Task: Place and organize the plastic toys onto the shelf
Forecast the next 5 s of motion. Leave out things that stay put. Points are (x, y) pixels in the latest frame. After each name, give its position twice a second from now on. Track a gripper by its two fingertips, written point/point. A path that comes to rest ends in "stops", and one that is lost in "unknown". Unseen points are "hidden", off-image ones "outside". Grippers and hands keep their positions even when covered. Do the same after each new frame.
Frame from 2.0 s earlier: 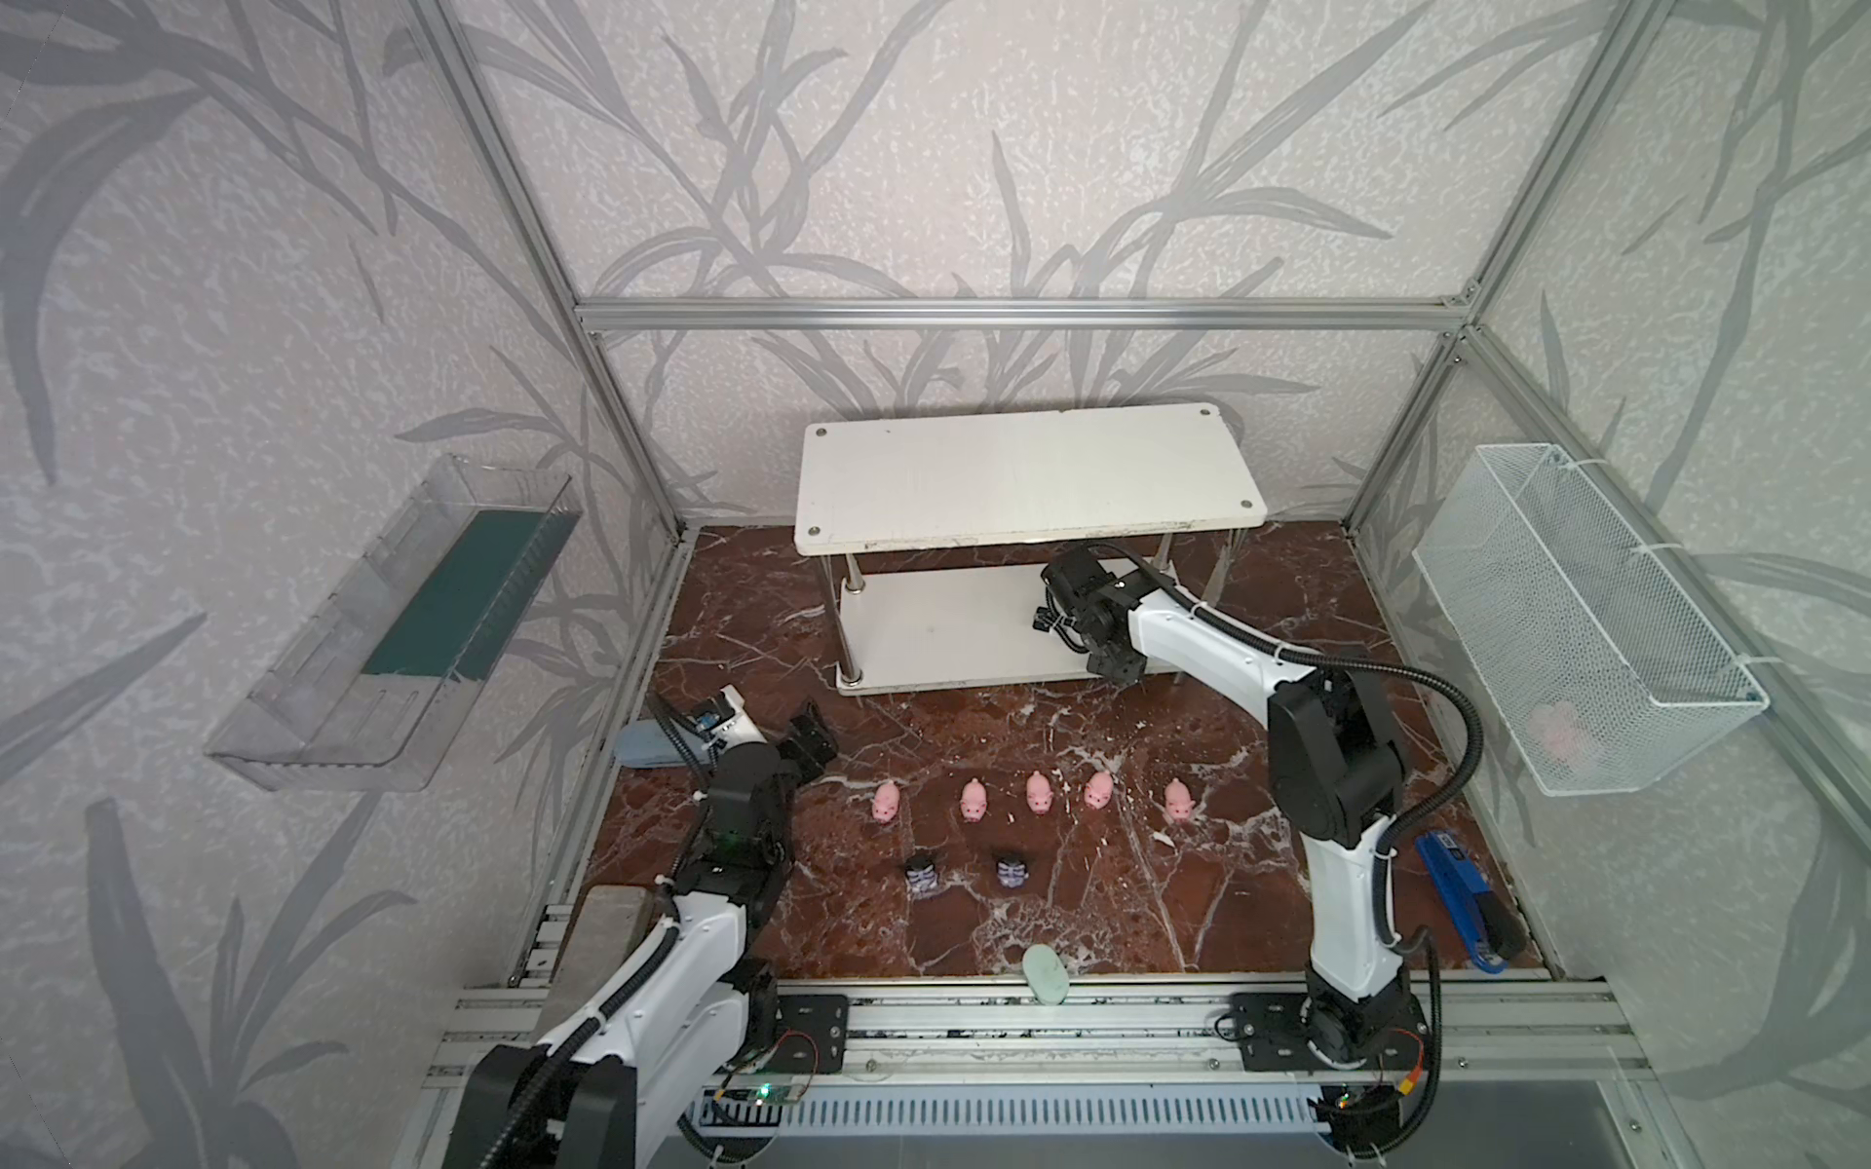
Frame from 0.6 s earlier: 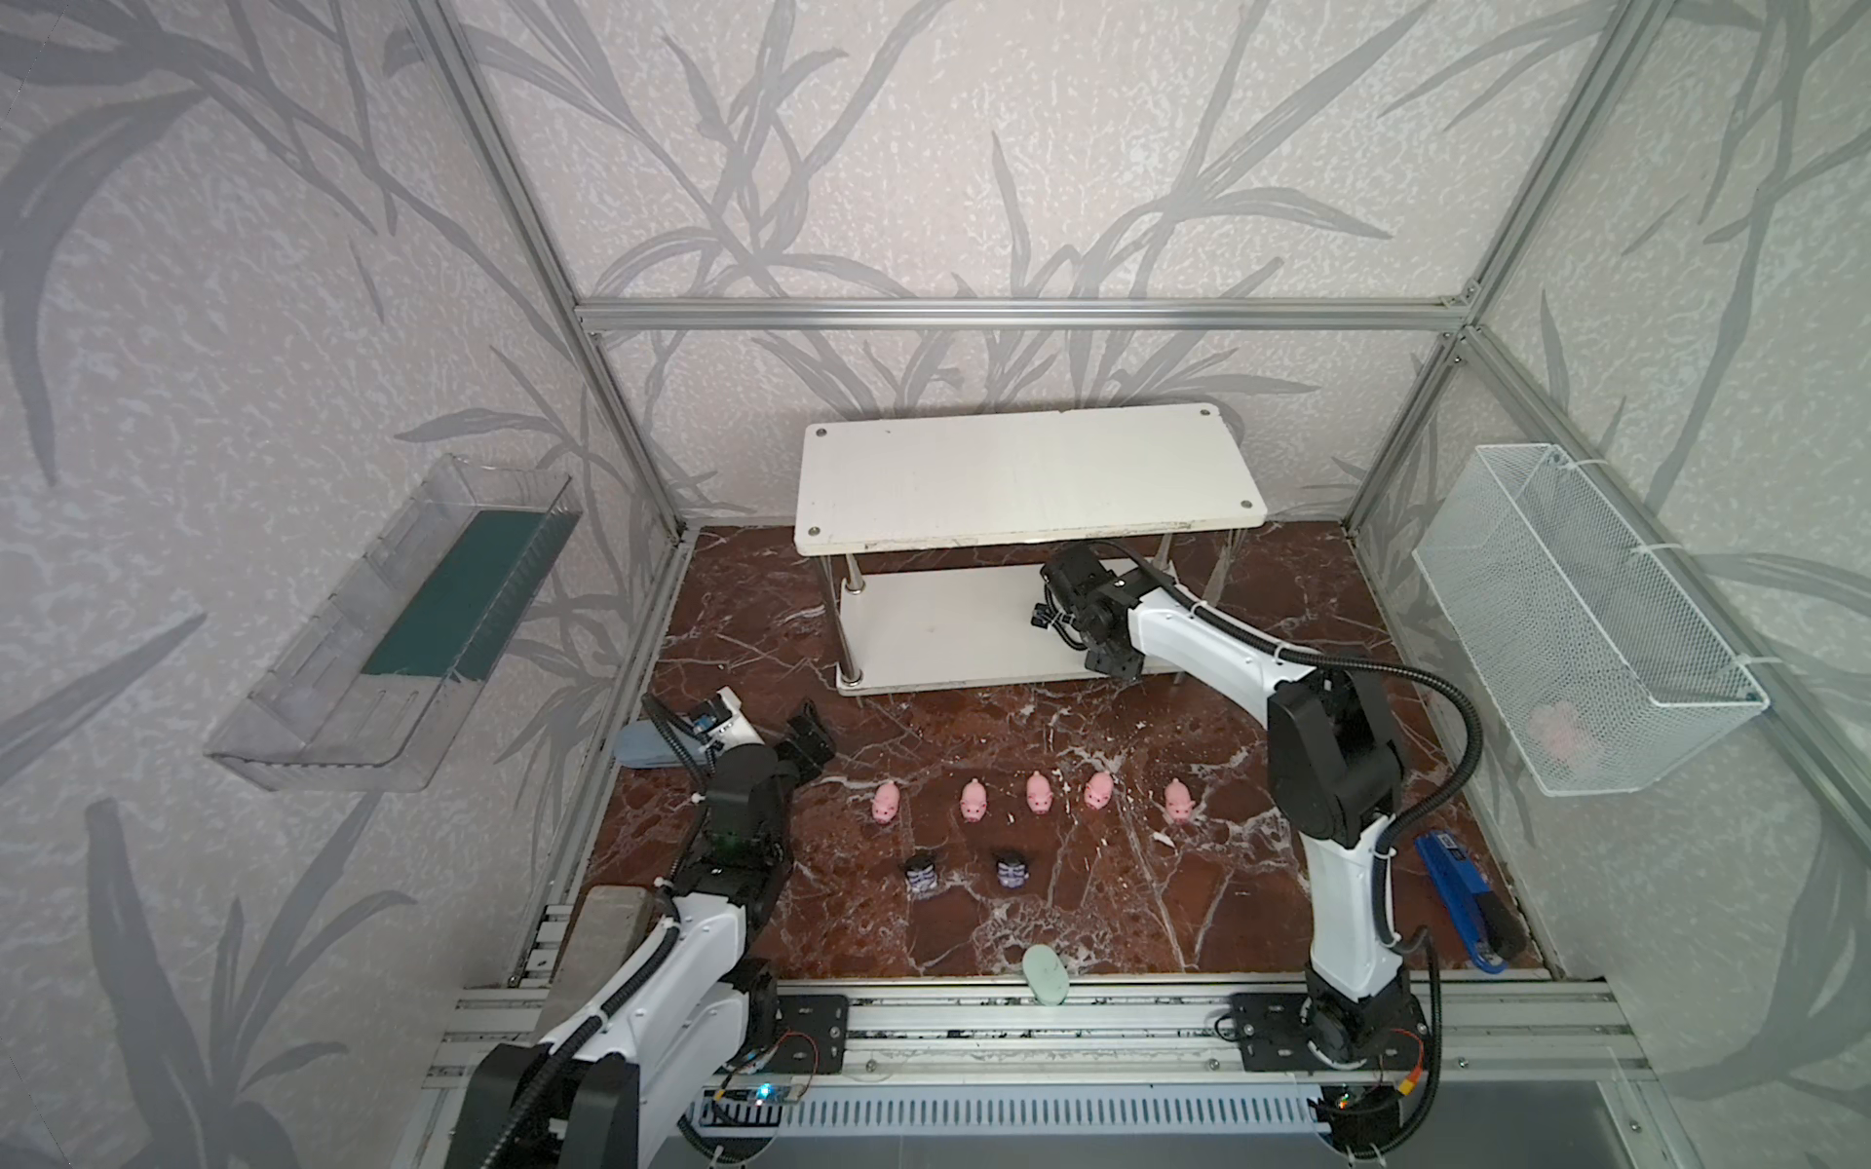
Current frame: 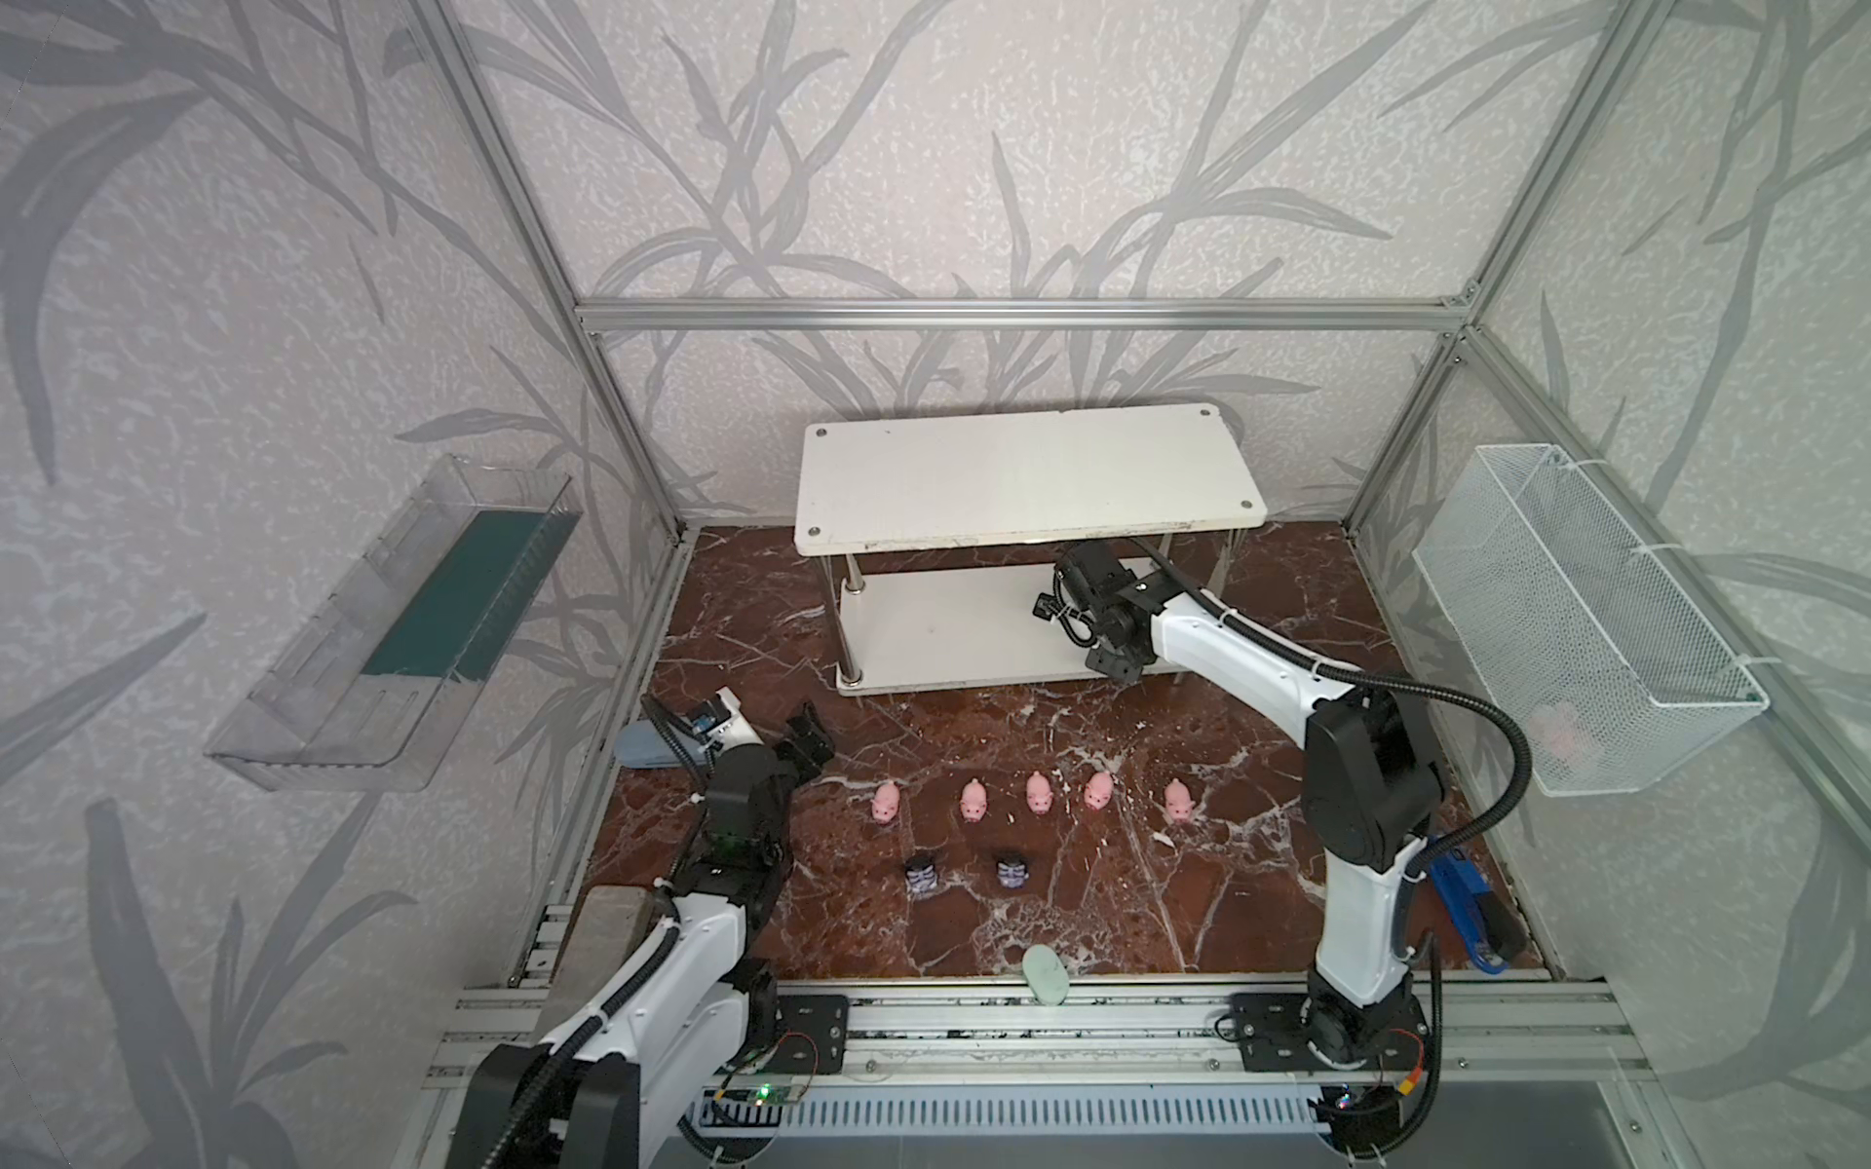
robot's right gripper: (1119, 656)/(1130, 627) (1113, 661)/(1132, 633) (1120, 671)/(1121, 671) (1128, 662)/(1128, 662) (1143, 659)/(1143, 659) (1135, 648)/(1136, 648) (1140, 644)/(1141, 644) (1135, 645)/(1135, 645) (1102, 646)/(1102, 646) (1087, 635)/(1087, 635) (1096, 627)/(1096, 627)

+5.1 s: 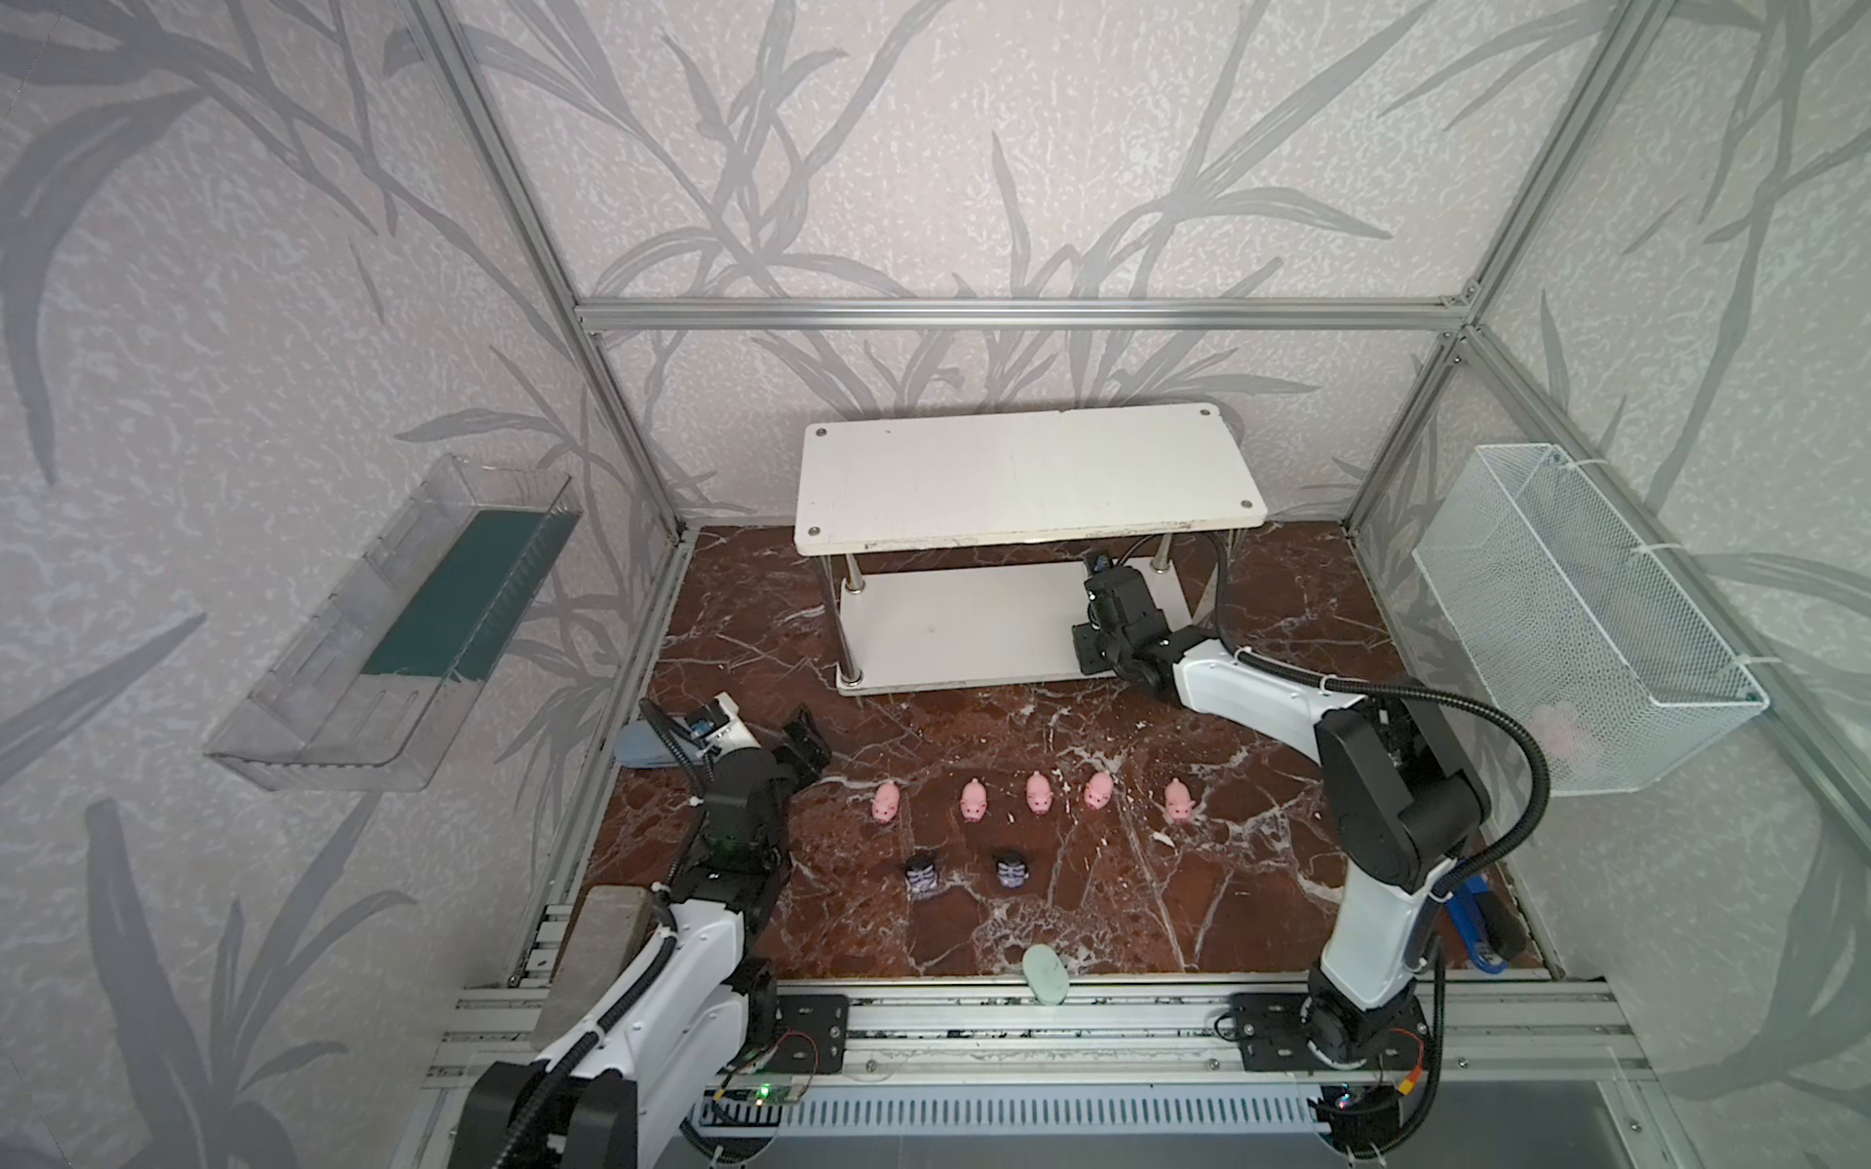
robot's right gripper: (1097, 627)/(1098, 627) (1104, 629)/(1105, 629) (1105, 629)/(1106, 629) (1101, 630)/(1101, 630) (1099, 635)/(1100, 635) (1106, 638)/(1106, 638) (1121, 644)/(1121, 643) (1100, 648)/(1100, 648) (1064, 663)/(1075, 658) (1060, 828)/(1088, 800) (1020, 886)/(1049, 839)

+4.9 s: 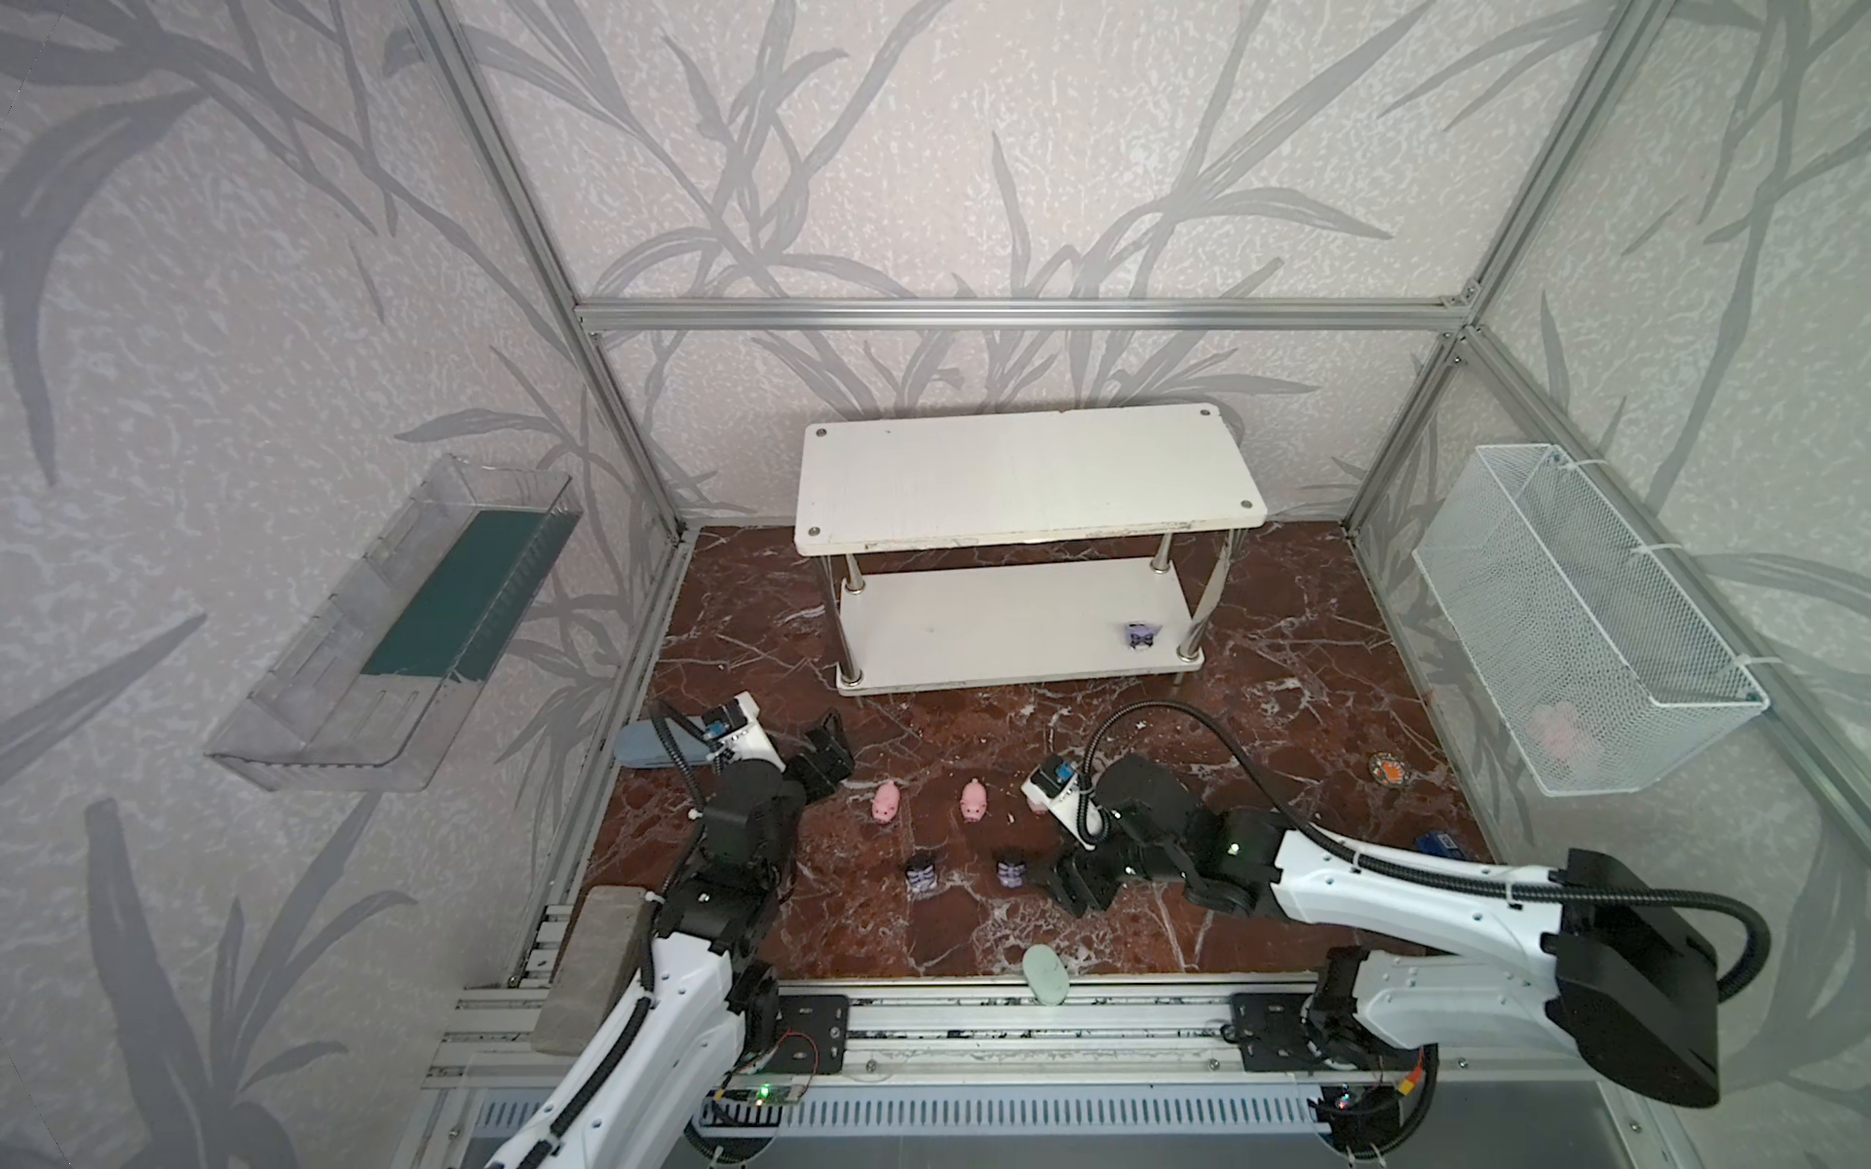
black and purple figurine: (1011, 868) (1012, 868) (1013, 868) (1014, 868) (1021, 814) (1016, 720) (1014, 663) (1022, 645) hidden hidden hidden
robot's right gripper: (1023, 880)/(1051, 835) (998, 891)/(1023, 840) (1000, 894)/(1019, 856) (1004, 883)/(1013, 863) (1013, 838)/(1023, 816) (1011, 716)/(1021, 696) (1005, 672)/(1016, 653) (1014, 650)/(1025, 632) (1029, 650)/(1041, 633) stops

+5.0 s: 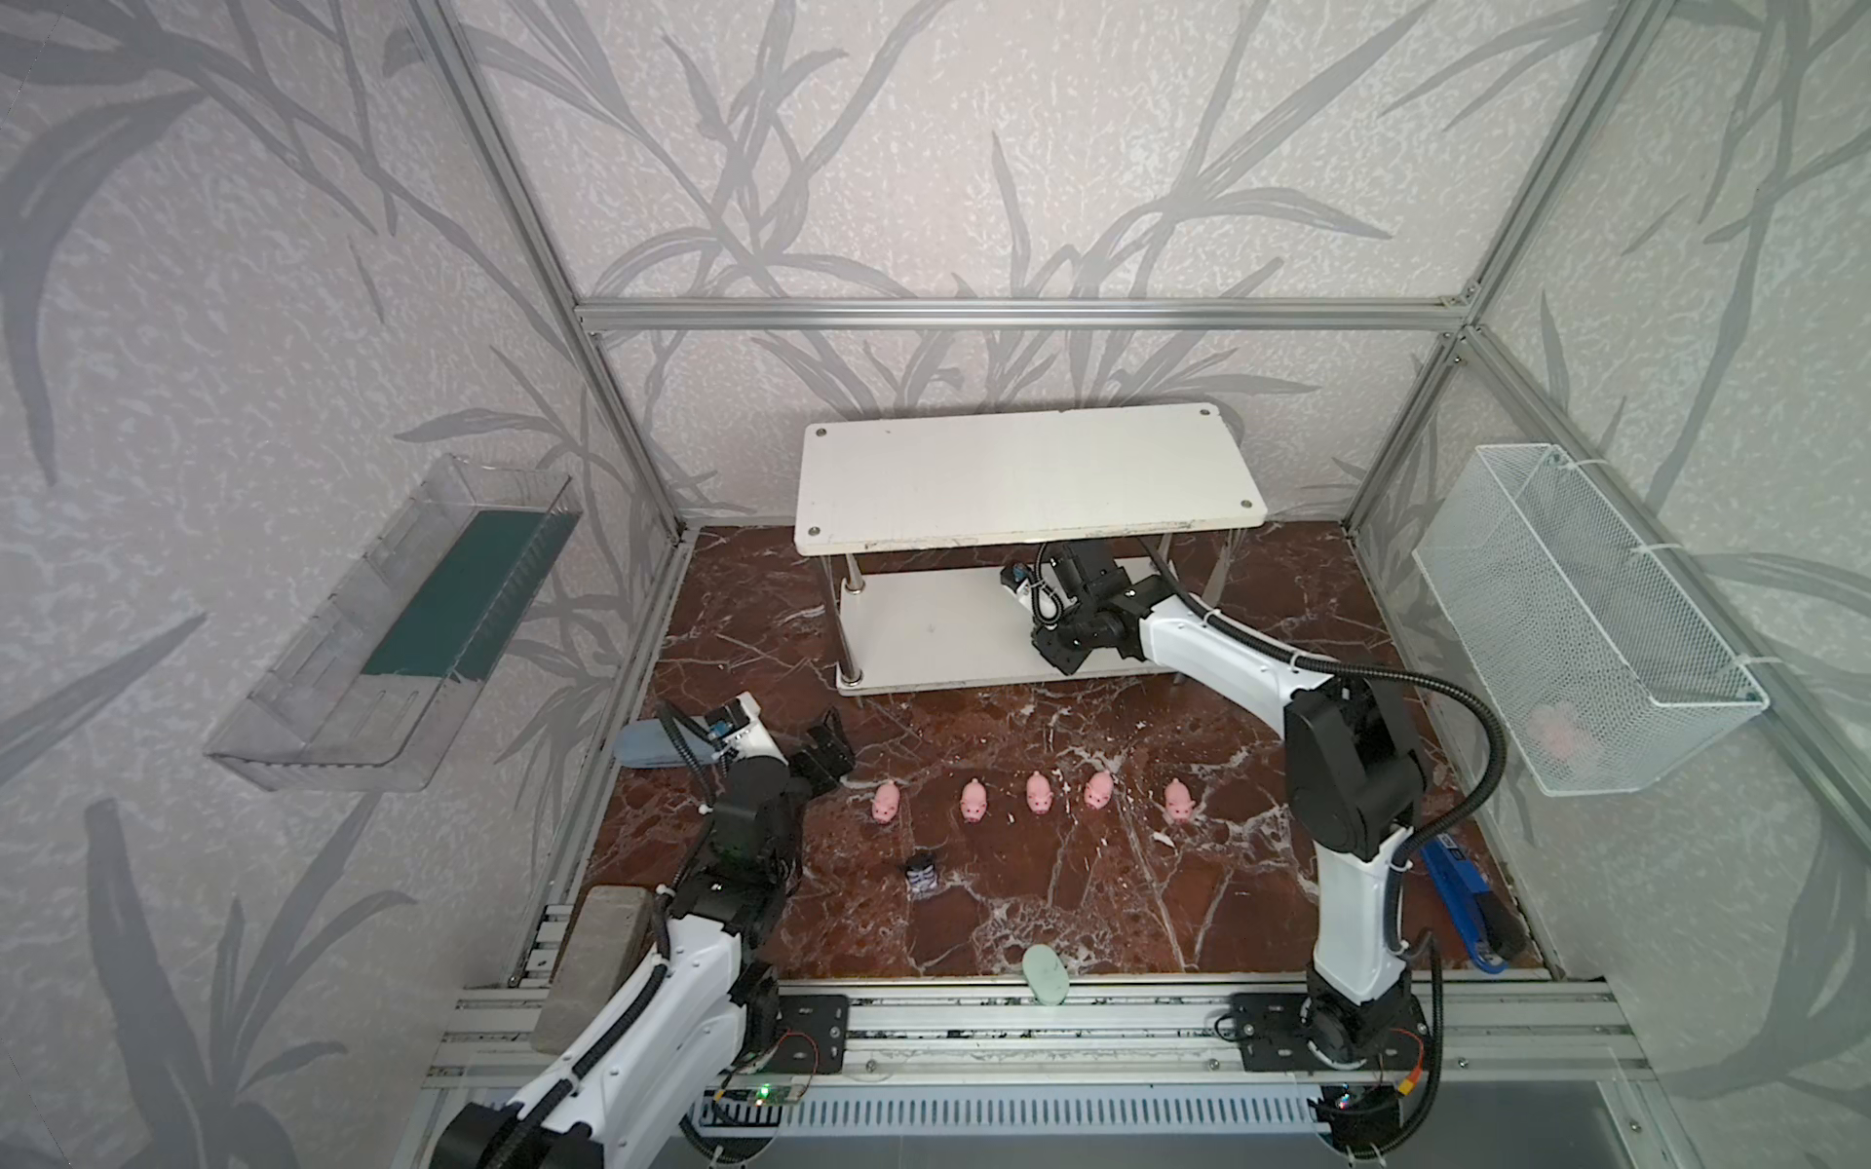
robot's right gripper: (1039, 643)/(1051, 627) (1041, 641)/(1053, 626) (1044, 640)/(1057, 624) (1048, 637)/(1060, 623) (1046, 637)/(1059, 624) (1043, 638)/(1057, 625) (1042, 642)/(1060, 625) (1044, 647)/(1065, 626) (1053, 656)/(1076, 633) (1065, 662)/(1090, 639) (1070, 677)/(1070, 677)

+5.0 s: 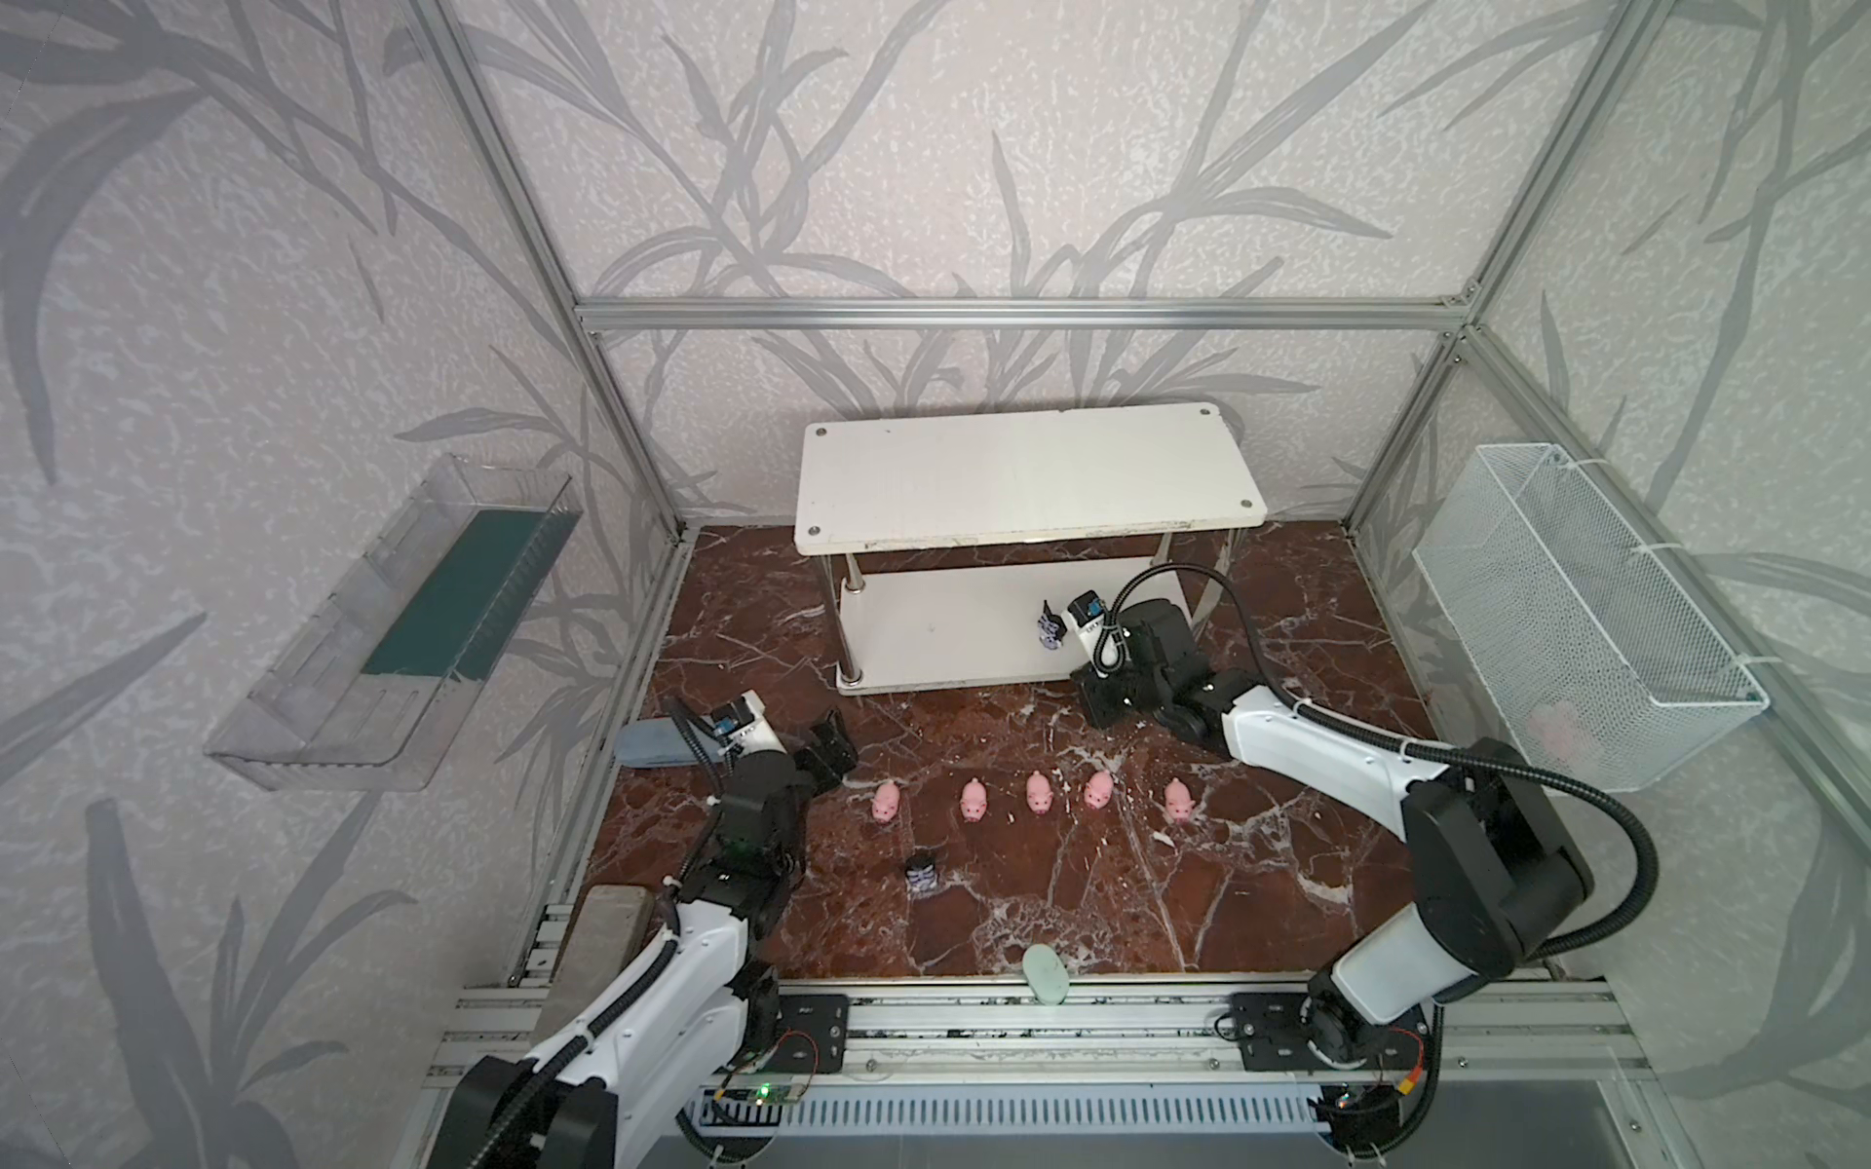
robot's left gripper: (782, 737)/(837, 709) (781, 736)/(836, 709) (780, 737)/(835, 709) (779, 737)/(834, 709) (779, 738)/(834, 710) (779, 740)/(835, 712) (778, 741)/(836, 712) (791, 744)/(848, 718) (845, 796)/(909, 782) (874, 865)/(951, 862) (878, 885)/(952, 875)
robot's right gripper: (1071, 678)/(1071, 678) (1055, 664)/(1056, 664) (1055, 648)/(1055, 648) (1057, 647)/(1057, 647) (1060, 641)/(1060, 641) (1061, 638)/(1061, 638) (1068, 652)/(1068, 652) (1059, 659)/(1059, 659) (1074, 725)/(1085, 718) (1075, 743)/(1089, 733) (1067, 747)/(1081, 736)

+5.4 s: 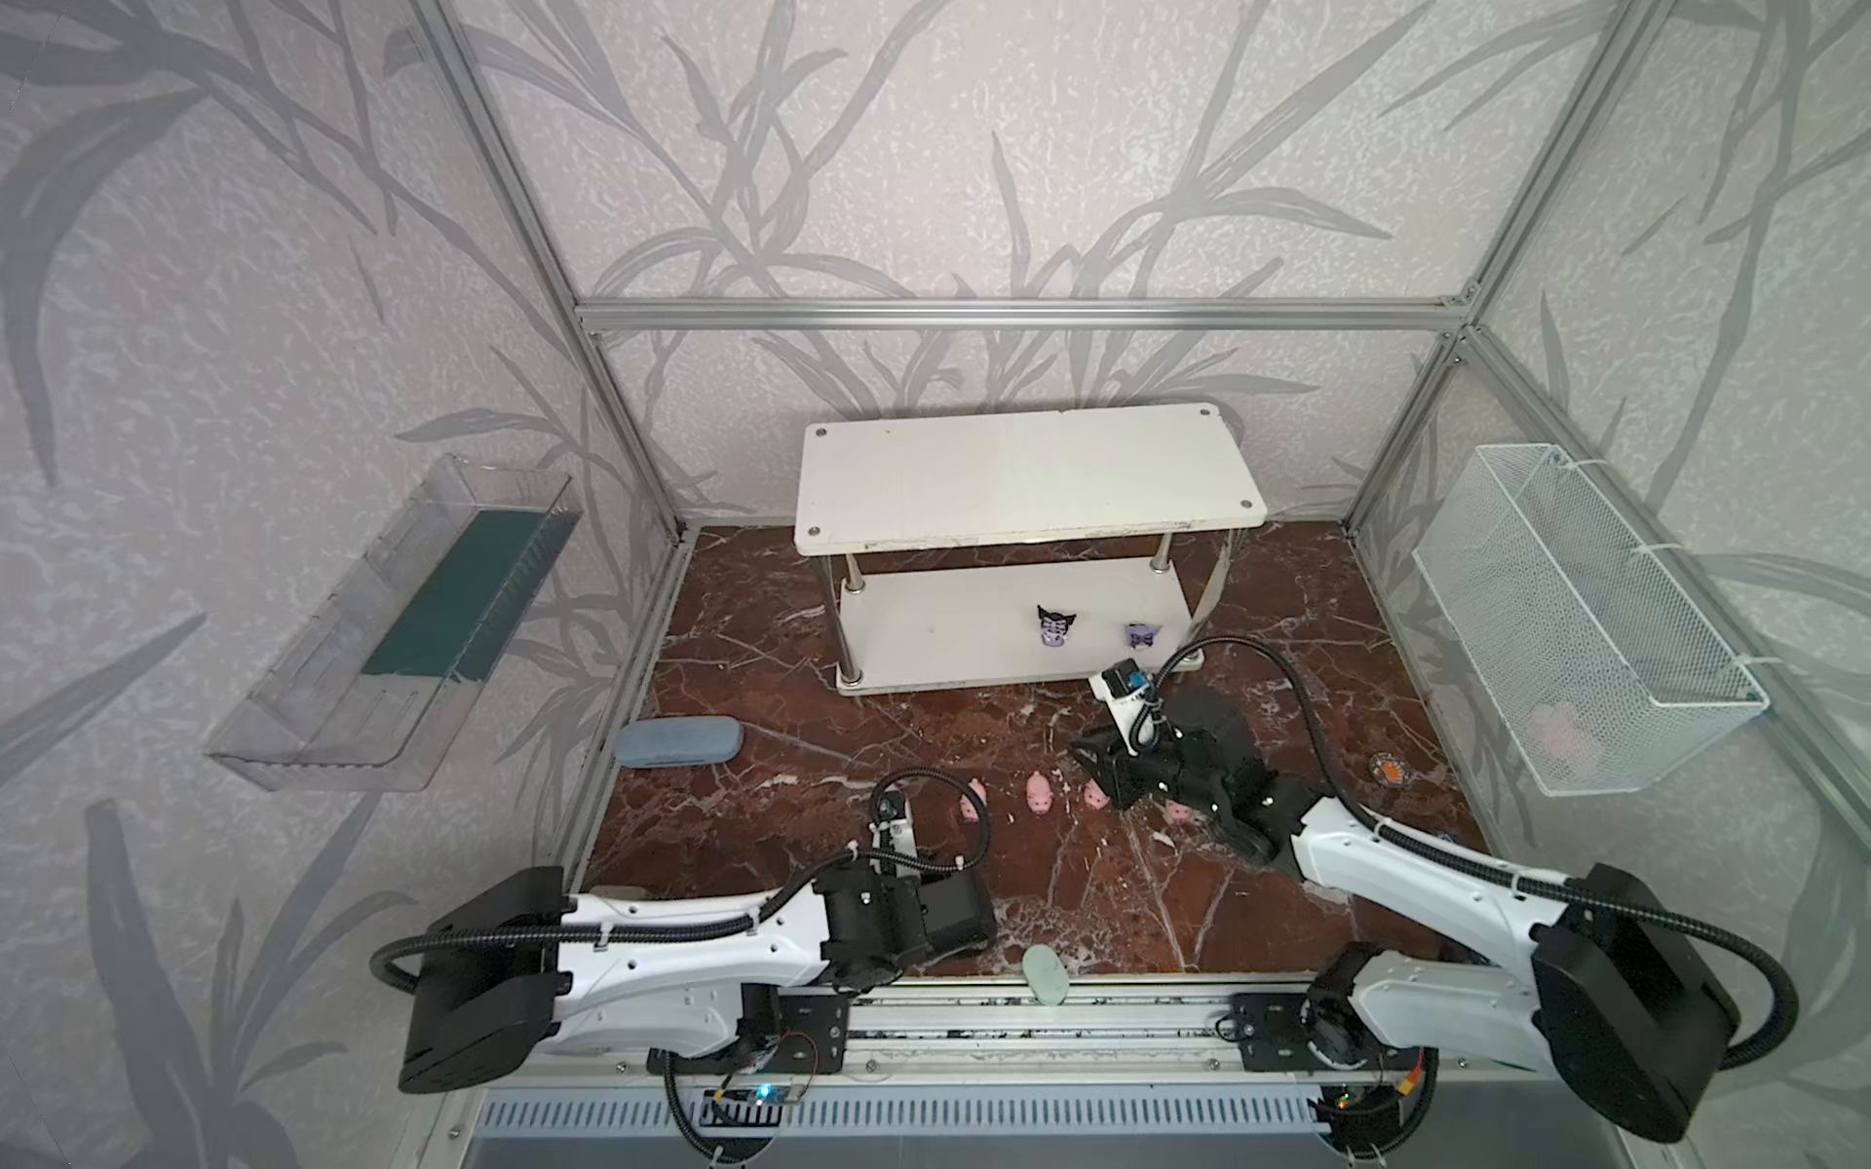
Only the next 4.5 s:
robot's left gripper: (883, 891)/(949, 882) (895, 882)/(947, 873) (904, 879)/(940, 874) (909, 879)/(937, 876) (912, 876)/(936, 874) (920, 839)/(944, 840) (930, 760)/(953, 763) (958, 692)/(979, 697) (967, 665)/(987, 670) (975, 654)/(995, 658)

